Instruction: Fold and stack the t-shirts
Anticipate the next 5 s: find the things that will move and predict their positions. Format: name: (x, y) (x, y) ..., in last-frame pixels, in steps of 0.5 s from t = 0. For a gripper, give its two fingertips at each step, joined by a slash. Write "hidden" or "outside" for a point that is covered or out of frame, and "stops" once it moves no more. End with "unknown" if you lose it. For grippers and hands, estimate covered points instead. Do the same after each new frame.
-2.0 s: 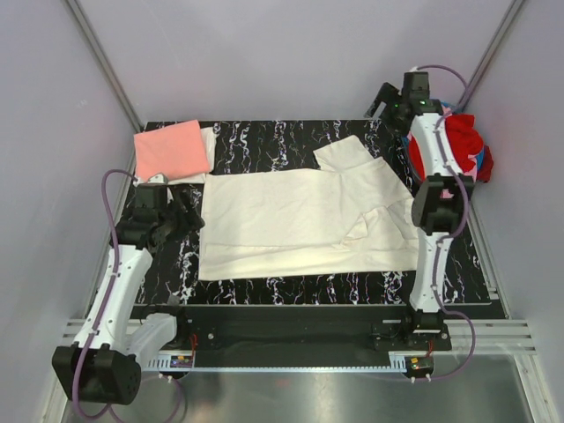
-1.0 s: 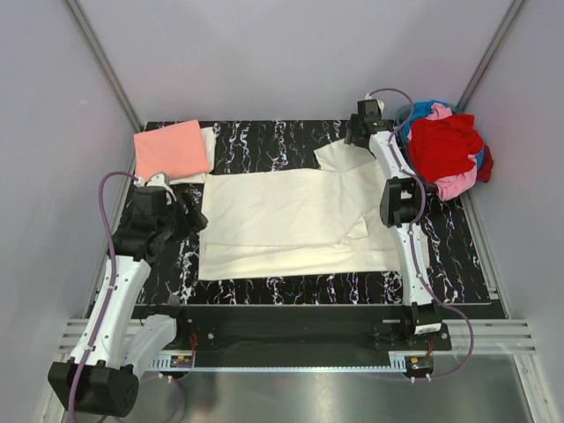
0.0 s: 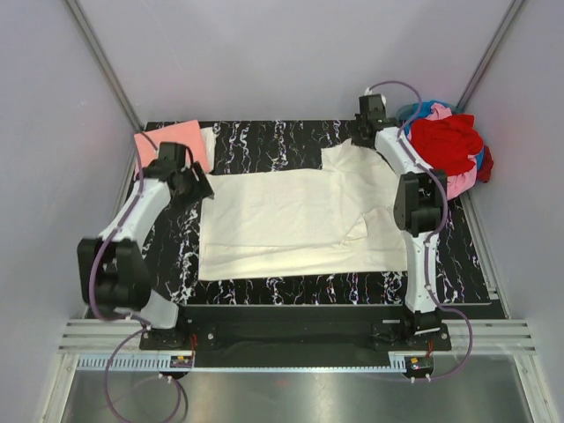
cream t-shirt: (313, 219) (313, 219) (313, 221) (312, 222) (312, 223) (312, 223) (312, 226) (311, 229) (310, 231) (311, 236) (318, 241)
robot's left gripper: (192, 207)/(212, 197) (211, 179)/(228, 172) (213, 181)/(229, 175) (208, 182)/(223, 175) (209, 176)/(223, 169) (217, 179)/(224, 177) (222, 178)/(222, 178) (214, 191)/(214, 191) (210, 186)/(210, 186) (208, 196)/(208, 196) (185, 228)/(209, 222)
robot's right gripper: (358, 144)/(358, 144) (352, 144)/(352, 144) (355, 148)/(355, 148) (356, 158)/(356, 158) (356, 161)/(356, 161) (356, 164)/(356, 164) (361, 164)/(361, 164) (387, 180)/(387, 180) (397, 184)/(397, 184) (401, 191)/(401, 191) (408, 217)/(426, 231)

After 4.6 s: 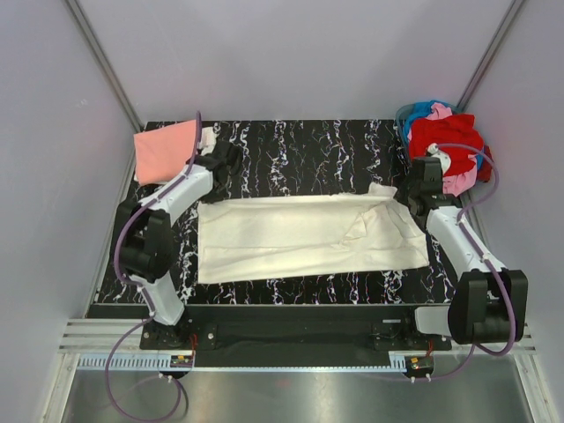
cream t-shirt: (311, 236) (319, 241) (316, 238) (301, 225) (286, 224) (297, 225) stops
robot's left gripper: (208, 201)/(208, 201) (185, 225)/(208, 219) (199, 225)/(220, 221) (207, 242)/(225, 239) (255, 287)/(273, 287) (287, 324)/(308, 325) (236, 260)/(262, 252) (244, 175)/(260, 170) (243, 163)/(257, 157) (252, 157)/(261, 152) (258, 154)/(258, 154)
robot's right gripper: (402, 194)/(402, 194) (408, 216)/(425, 229) (375, 220)/(385, 230) (346, 180)/(355, 187) (288, 154)/(295, 163) (292, 140)/(302, 151) (311, 111)/(328, 124) (293, 223)/(310, 225) (270, 295)/(289, 287) (260, 307)/(277, 299) (269, 309)/(269, 309)

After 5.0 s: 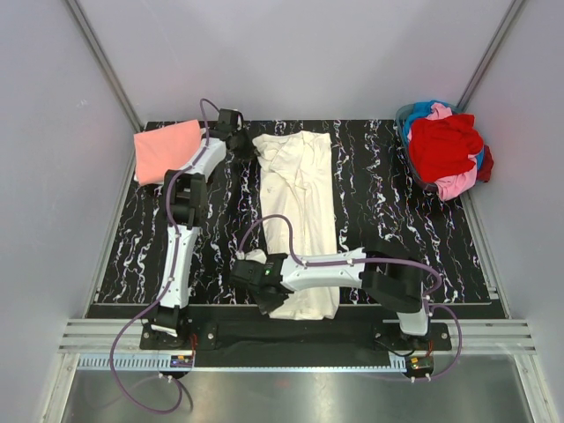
cream t-shirt: (300, 226) (294, 233) (291, 235) (291, 235) (291, 235) (291, 235) (296, 219) (299, 211) stops
robot's left gripper: (258, 154)/(258, 154) (255, 150)/(255, 150) (236, 149)/(254, 137) (210, 138)/(234, 124) (219, 235)/(248, 228) (196, 252)/(226, 244) (194, 258)/(224, 249) (195, 261)/(224, 252) (218, 284)/(244, 277) (238, 287)/(253, 282) (241, 286)/(256, 281)
robot's right gripper: (270, 310)/(270, 310) (267, 331)/(267, 331) (252, 338)/(275, 321) (298, 209)/(324, 209) (282, 175)/(302, 174) (284, 181)/(299, 180) (295, 159)/(308, 161) (294, 140)/(318, 143) (318, 213)/(342, 220) (333, 288)/(345, 294) (326, 293)/(336, 297)

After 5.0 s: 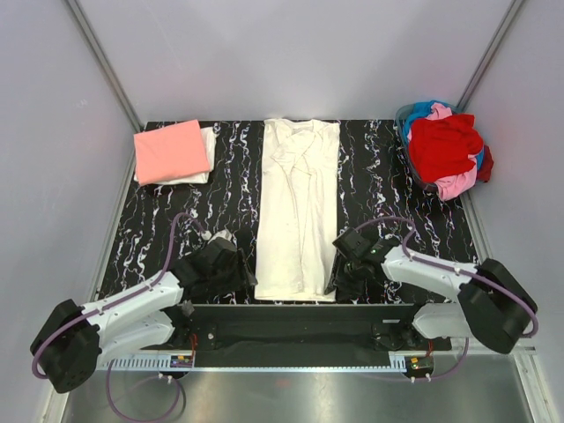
cream t-shirt: (299, 211) (299, 211) (300, 212) (303, 218) (305, 216) (304, 198) (303, 195) stops
robot's left gripper: (241, 286)/(256, 281) (245, 287)/(257, 283) (258, 293)/(258, 293) (269, 298)/(269, 298) (272, 282)/(272, 282) (264, 229)/(264, 229) (265, 208)/(265, 208) (266, 204)/(266, 204) (254, 197)/(270, 194) (251, 175)/(268, 172) (255, 238)/(273, 235)
robot's right gripper: (326, 293)/(337, 297) (327, 293)/(327, 293) (328, 291)/(328, 291) (345, 295)/(345, 295) (350, 278)/(350, 278) (347, 227)/(347, 227) (344, 205)/(344, 205) (341, 202)/(341, 202) (333, 185)/(353, 189) (346, 183)/(354, 186) (343, 233)/(361, 242)

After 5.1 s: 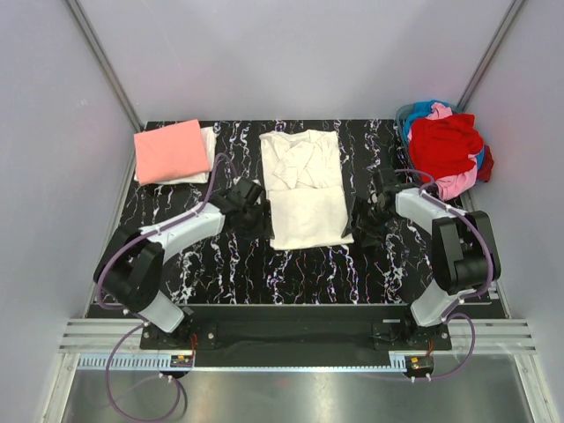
cream t-shirt: (305, 191) (305, 191) (305, 191) (305, 192) (305, 207) (301, 232) (304, 227) (303, 222) (307, 211) stops
robot's left gripper: (255, 239)/(273, 236) (262, 249)/(277, 244) (272, 247)/(280, 244) (280, 248)/(280, 248) (277, 260)/(278, 260) (269, 294)/(269, 293) (265, 269)/(265, 268) (260, 243)/(261, 243) (246, 186)/(270, 176) (242, 196)/(266, 187) (251, 202)/(273, 194)
robot's right gripper: (343, 236)/(362, 244) (344, 237)/(360, 244) (345, 238)/(353, 242) (348, 241)/(348, 241) (349, 255)/(349, 255) (350, 272)/(350, 272) (355, 265)/(355, 265) (350, 237)/(350, 237) (329, 149)/(350, 161) (333, 176)/(355, 188) (335, 212)/(355, 224)

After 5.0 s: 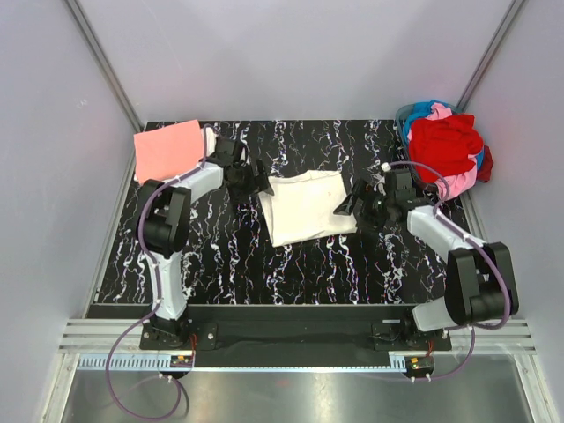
cream t-shirt: (308, 207) (310, 207) (255, 175) (212, 152) (189, 143) (183, 141) (178, 148) (176, 149) stops
robot's left gripper: (251, 202)/(273, 193) (278, 198)/(278, 198) (240, 156)/(241, 156) (206, 126)/(207, 126) (173, 115)/(175, 114) (158, 114)/(159, 112) (145, 126)/(148, 124) (135, 129)/(138, 127) (119, 141)/(136, 126) (128, 170)/(146, 151) (115, 180)/(132, 155)
robot's right gripper: (335, 212)/(355, 224) (334, 225)/(352, 236) (333, 222)/(350, 233) (332, 225)/(348, 236) (331, 227)/(348, 238) (330, 226)/(346, 238) stops

